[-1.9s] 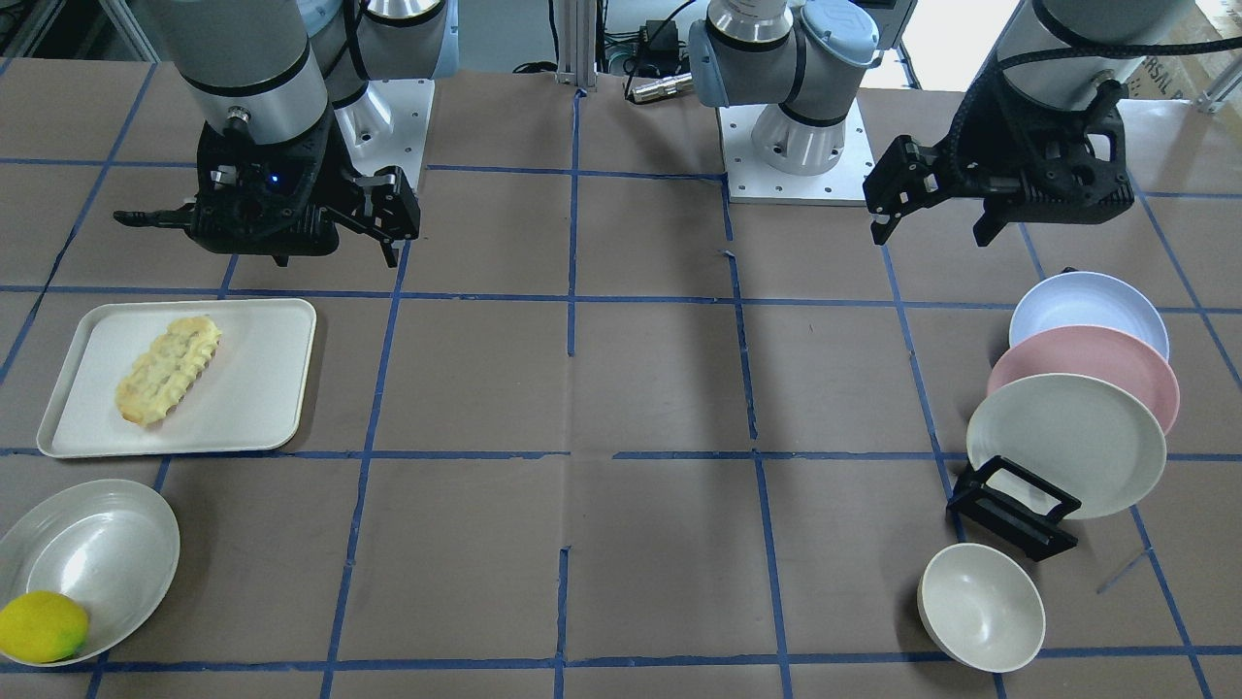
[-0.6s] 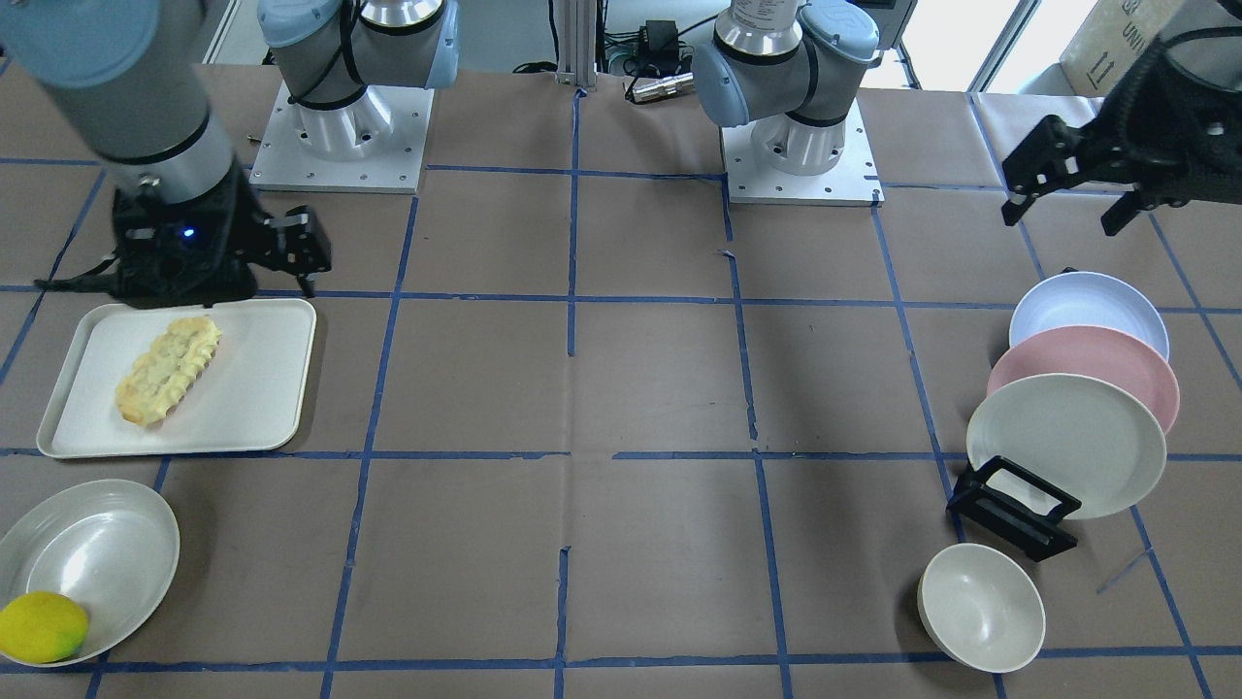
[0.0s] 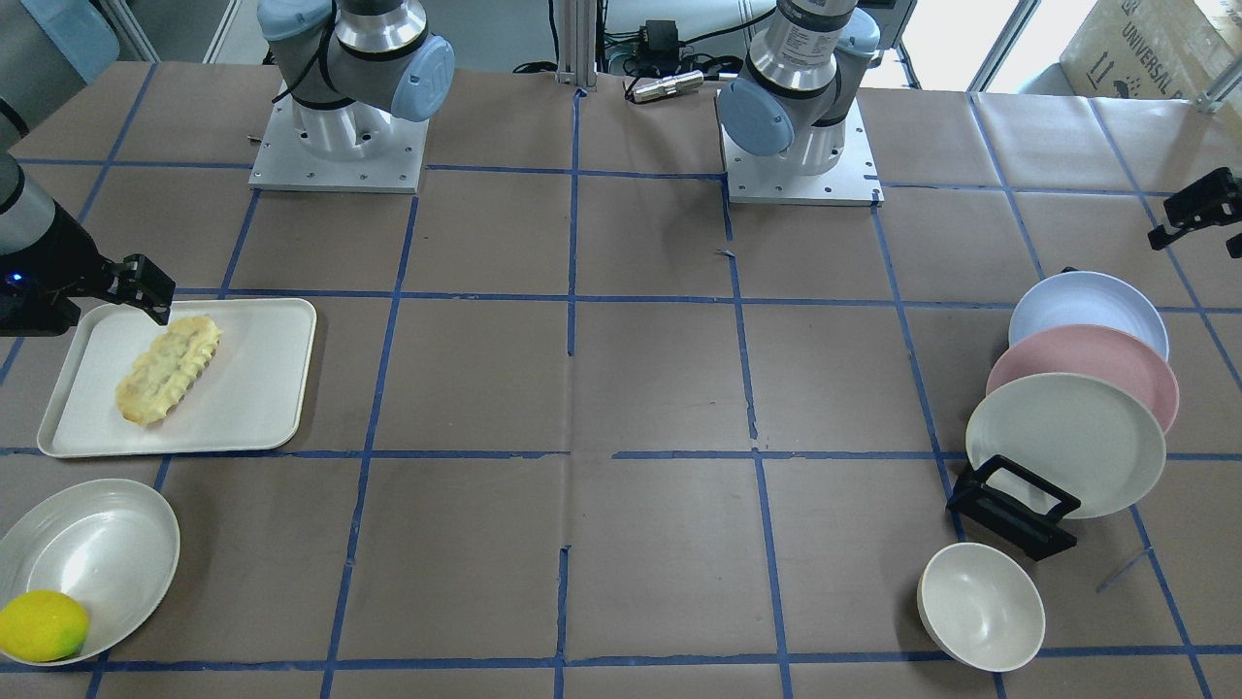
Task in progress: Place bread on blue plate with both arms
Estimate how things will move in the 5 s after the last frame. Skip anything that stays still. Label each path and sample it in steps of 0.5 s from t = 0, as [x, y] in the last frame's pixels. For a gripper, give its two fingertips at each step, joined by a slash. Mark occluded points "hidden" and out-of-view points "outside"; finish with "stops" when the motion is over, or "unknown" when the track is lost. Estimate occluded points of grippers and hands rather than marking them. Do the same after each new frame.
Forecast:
yellow bread slice: [167, 369] [167, 369] [167, 369] [167, 371] [167, 372] [176, 355] [196, 313] [245, 283] [305, 258] [358, 237] [364, 238]
blue plate: [1089, 338] [1089, 338] [1088, 338] [1087, 337] [1086, 336] [1089, 322] [1099, 291] [1074, 270] [1034, 254] [972, 253] [782, 339]
robot's left gripper: [1224, 250]/[1153, 242] [1235, 304]/[1179, 295] [1203, 342]/[1157, 329] [1176, 351]/[1137, 339] [1152, 350]/[1130, 342] [1146, 346]/[1144, 345] [1166, 307]/[1164, 307] [1171, 238]/[1168, 237] [1127, 218]/[1124, 218] [979, 289]/[975, 287] [815, 353]/[811, 352]
robot's right gripper: [165, 323]/[81, 324] [180, 332]/[105, 327] [207, 348]/[136, 341] [210, 369]/[139, 363] [199, 371]/[154, 369] [176, 361]/[167, 361] [206, 306]/[199, 305] [238, 260]/[230, 259] [350, 224]/[340, 223] [378, 219]/[368, 219] [379, 221]/[369, 221]

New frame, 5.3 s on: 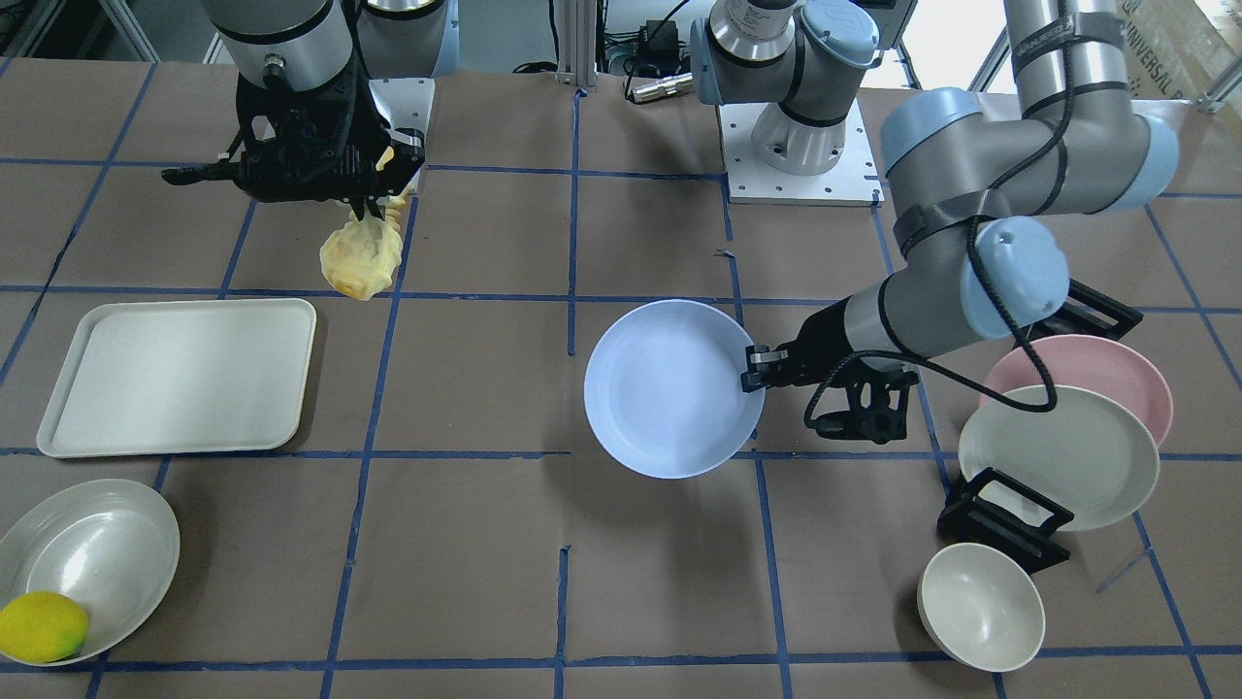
yellow bread slice: [367, 239] [420, 303] [473, 367] [524, 427] [563, 466] [598, 497] [613, 486] [621, 480] stops
blue plate: [673, 388] [647, 417] [620, 445] [598, 470] stops
robot's left gripper: [750, 385]/[746, 385] [672, 435]/[668, 435] [699, 438]/[671, 442] [864, 384]/[795, 391] [925, 296]/[837, 302] [919, 256]/[823, 256] stops
robot's right gripper: [379, 221]/[369, 222] [399, 243]/[390, 244] [465, 325]/[456, 326] [536, 390]/[528, 391] [570, 436]/[563, 438] [601, 459]/[590, 461] [632, 473]/[572, 484] [594, 442]/[512, 459] [428, 365]/[331, 379] [339, 279]/[236, 288] [351, 269]/[252, 282]

